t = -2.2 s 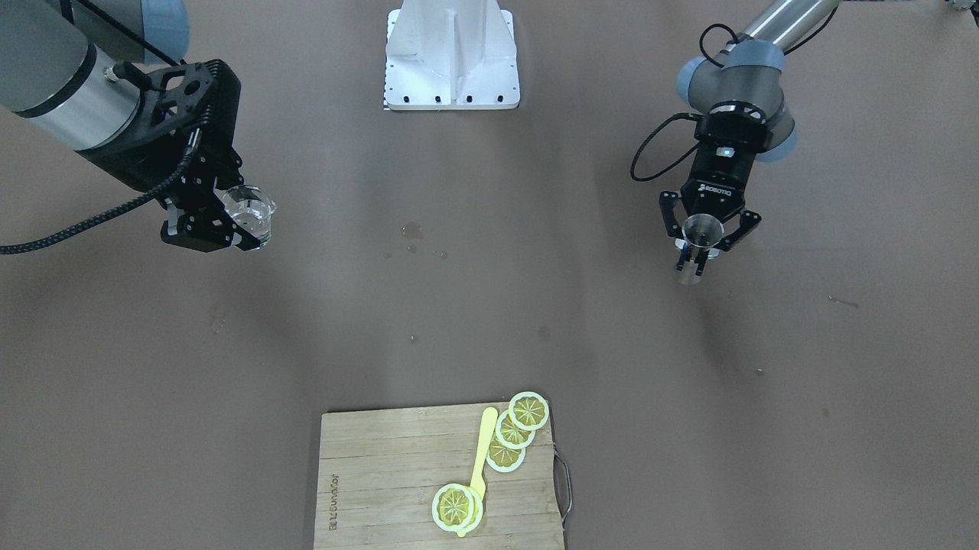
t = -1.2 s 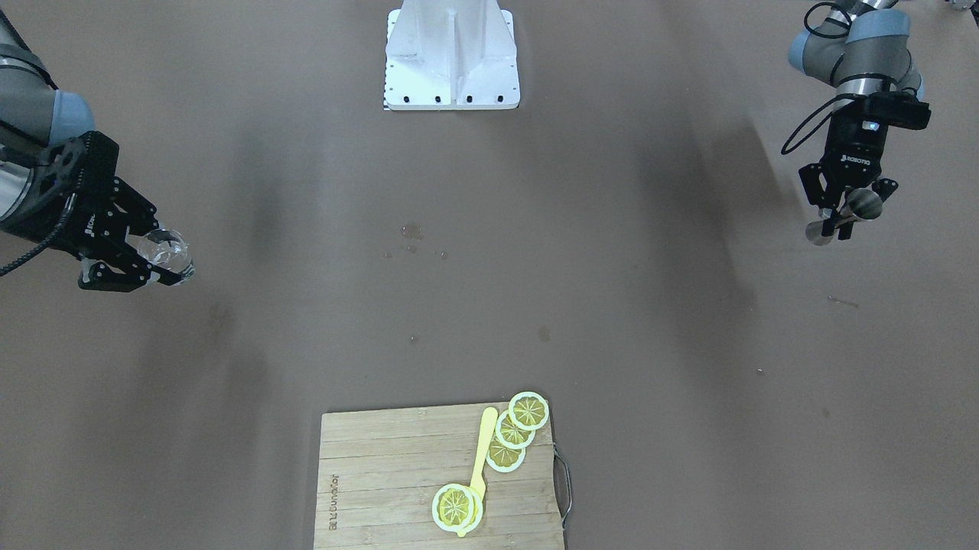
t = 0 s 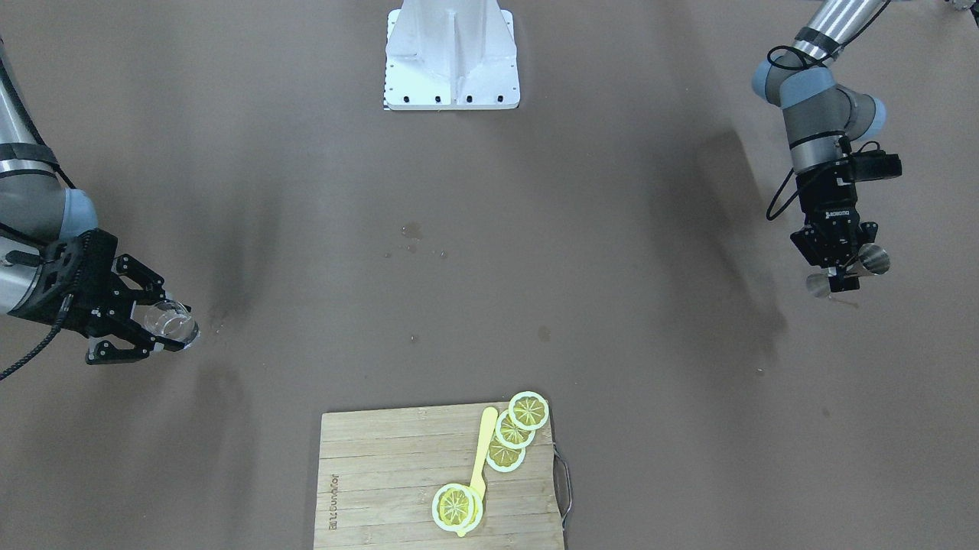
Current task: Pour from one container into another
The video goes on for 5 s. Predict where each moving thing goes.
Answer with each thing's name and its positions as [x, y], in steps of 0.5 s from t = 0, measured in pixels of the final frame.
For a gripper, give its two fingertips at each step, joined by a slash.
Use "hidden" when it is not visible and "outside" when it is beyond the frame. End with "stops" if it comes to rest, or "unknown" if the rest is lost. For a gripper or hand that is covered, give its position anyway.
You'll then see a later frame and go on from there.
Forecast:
small clear glass cup: [171, 324] [206, 324] [223, 327] [229, 331] [235, 334] [244, 327] [259, 322] [266, 319] [269, 316] [269, 311] [268, 306]
steel jigger: [849, 270] [835, 284] [823, 290] [812, 291] [802, 291] [794, 289] stops
robot's left gripper: [853, 290]/[842, 292] [838, 302]/[827, 304] [824, 311]/[813, 313] [813, 311]/[802, 313] [806, 309]/[794, 311] [810, 306]/[785, 311] [817, 290]/[770, 298] [828, 258]/[780, 266] [816, 246]/[767, 250] [811, 222]/[759, 228] [771, 224]/[712, 224]
robot's right gripper: [189, 313]/[183, 344] [225, 316]/[222, 344] [241, 316]/[239, 343] [241, 320]/[239, 347] [242, 322]/[239, 349] [251, 315]/[249, 342] [267, 308]/[266, 334] [272, 305]/[271, 332] [274, 304]/[273, 331] [277, 301]/[275, 330] [272, 288]/[269, 339]

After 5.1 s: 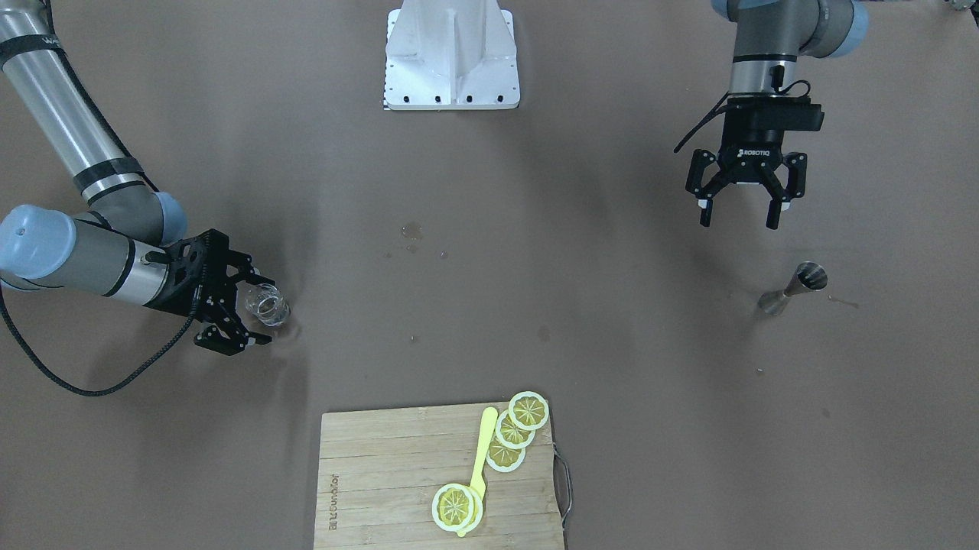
robot's left gripper: [770, 229]/[709, 227] [829, 250]/[763, 251] [901, 234]/[844, 245] outside/[926, 229] outside outside outside outside outside outside outside
robot's right gripper: [272, 288]/[269, 339] [272, 286]/[269, 337] [273, 278]/[272, 329] [278, 273]/[277, 324] [288, 277]/[283, 333] [295, 327]/[265, 390] [263, 389]/[202, 451] [188, 424]/[107, 473] [73, 421]/outside outside outside

